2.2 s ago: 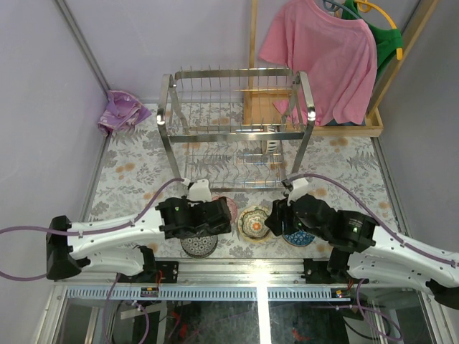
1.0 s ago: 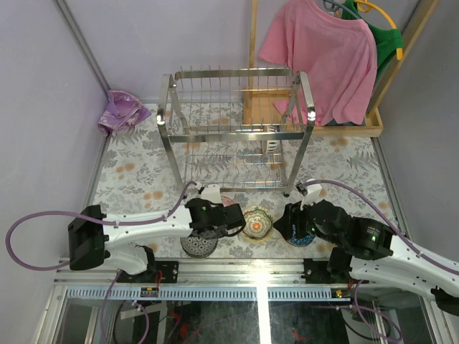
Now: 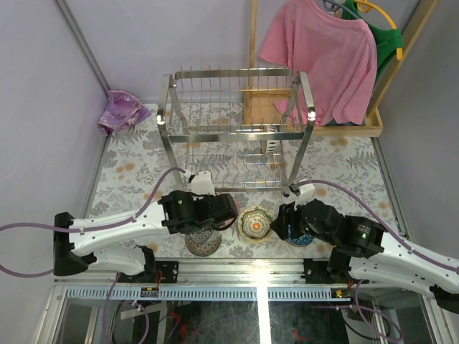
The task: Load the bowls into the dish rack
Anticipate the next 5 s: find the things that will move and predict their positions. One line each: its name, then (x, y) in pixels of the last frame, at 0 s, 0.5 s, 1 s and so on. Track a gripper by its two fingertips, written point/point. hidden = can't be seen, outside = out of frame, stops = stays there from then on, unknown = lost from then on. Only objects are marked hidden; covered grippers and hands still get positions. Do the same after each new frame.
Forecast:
black-and-white dotted bowl: (199, 226) (206, 215) (225, 206) (245, 198) (259, 185) (262, 172) (265, 166) (266, 166) stops
robot's left gripper: (216, 220)/(216, 220) (220, 208)/(220, 208) (239, 193)/(239, 193) (257, 181)/(257, 181) (268, 168)/(268, 168) (272, 160)/(272, 160) (268, 159)/(268, 159) (267, 155)/(267, 155) (268, 154)/(268, 154) (268, 150)/(268, 150) (265, 153)/(265, 153)
robot's right gripper: (270, 226)/(282, 220) (269, 226)/(281, 220) (280, 220)/(293, 214) (288, 219)/(301, 214) stops

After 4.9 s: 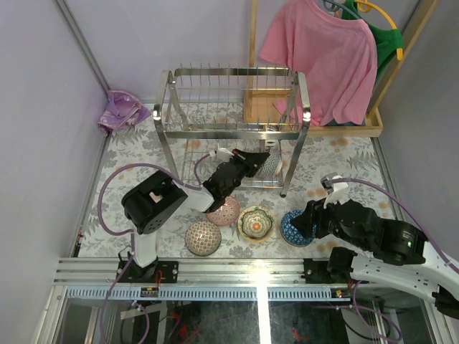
black-and-white dotted bowl: (270, 165) (260, 166) (257, 166) (260, 166) (258, 167) (254, 170) (254, 169) (260, 160) (265, 159) (266, 166) (269, 167)
steel two-tier dish rack: (232, 130) (232, 130) (232, 130) (232, 130) (232, 130) (227, 133) stops
robot's left gripper: (266, 152)/(266, 152) (257, 158)/(257, 158) (248, 160)/(248, 160) (258, 153)/(258, 153) (260, 159)/(266, 158) (263, 159)/(264, 159) (259, 161)/(259, 160) (265, 149)/(266, 148) (269, 145)/(270, 145) (267, 157)/(267, 157) (270, 158)/(270, 158)
robot's right gripper: (290, 221)/(302, 216) (278, 219)/(293, 213) (264, 203)/(280, 200) (270, 201)/(286, 198) (274, 205)/(289, 202) (278, 207)/(292, 204) stops

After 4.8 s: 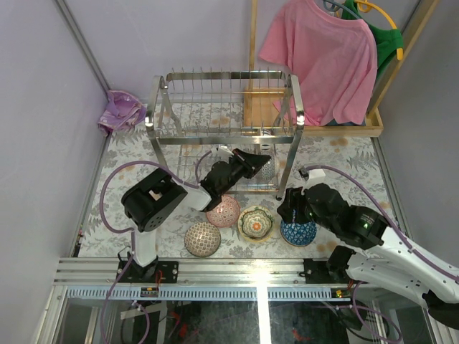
black-and-white dotted bowl: (269, 166) (268, 169) (268, 169) (263, 170) (262, 171) (260, 171) (257, 170) stops
robot's left gripper: (269, 156)/(269, 156) (269, 159)/(269, 159) (268, 159)/(269, 159) (268, 162)/(268, 161) (265, 162)/(266, 161) (268, 162)/(268, 162) (258, 163)/(259, 163) (257, 165)/(258, 164) (250, 170)/(261, 163) (237, 174)/(256, 169) (216, 205)/(239, 203)
robot's right gripper: (277, 210)/(292, 206) (278, 210)/(293, 207) (278, 212)/(293, 208) (278, 212)/(293, 208) (277, 213)/(292, 209) (277, 213)/(292, 209) (277, 213)/(292, 209) (278, 213)/(293, 209) (277, 213)/(293, 209) (275, 215)/(292, 210) (266, 219)/(281, 214)

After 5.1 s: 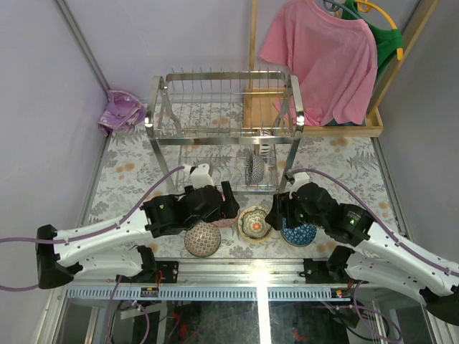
robot's left gripper: (215, 209)/(238, 208) (207, 222)/(231, 222) (195, 224)/(218, 223) (203, 227)/(211, 227) (221, 226)/(230, 226) (247, 224)/(259, 226) (260, 223)/(272, 226) (262, 226)/(267, 228) (264, 219)/(277, 222) (282, 221)/(295, 224) (284, 221)/(296, 224)
robot's right gripper: (266, 219)/(281, 215) (268, 223)/(283, 219) (269, 223)/(283, 219) (269, 224)/(283, 220) (271, 224)/(283, 220) (277, 222)/(288, 219) (282, 220)/(293, 217) (284, 220)/(296, 217) (291, 213)/(303, 210) (308, 209)/(320, 207) (310, 212)/(322, 209)

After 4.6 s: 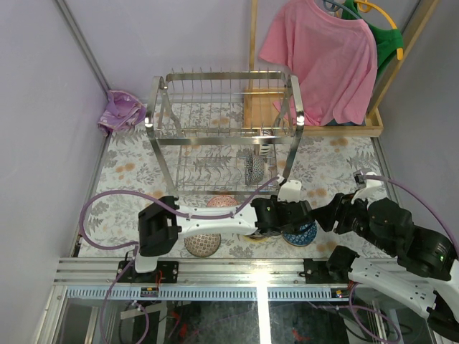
robot's left gripper: (280, 223)/(292, 226) (284, 222)/(296, 225) (300, 224)/(314, 228) (300, 228)/(314, 232) (301, 227)/(319, 233) (306, 229)/(310, 231) (306, 228)/(307, 229) (306, 228)/(306, 228) (299, 231)/(310, 235) (298, 234)/(308, 237) (304, 233)/(304, 233)
robot's right gripper: (309, 211)/(321, 208) (311, 212)/(323, 209) (338, 208)/(349, 206) (341, 210)/(352, 209) (339, 210)/(350, 209) (335, 210)/(346, 209) (331, 207)/(341, 205) stops

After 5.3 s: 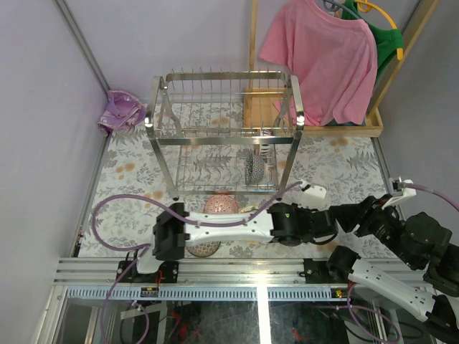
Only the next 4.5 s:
blue patterned bowl: hidden hidden (225, 211) (229, 190) (229, 181) (231, 174) (234, 165) (233, 154) (231, 143) (239, 139)
robot's left gripper: (303, 229)/(303, 229) (284, 215)/(284, 215) (243, 210)/(243, 210) (240, 185)/(240, 185) (243, 176)/(243, 176) (244, 176)/(244, 176) (248, 169)/(248, 169) (238, 150)/(238, 150) (238, 138)/(238, 138) (240, 131)/(240, 131)
robot's right gripper: (328, 206)/(338, 204) (324, 211)/(335, 209) (315, 212)/(327, 210) (313, 213)/(325, 211) (312, 214)/(325, 212) (313, 215)/(325, 213) (314, 216)/(326, 214) (315, 216)/(327, 214) (313, 216)/(325, 214) (309, 216)/(322, 214)

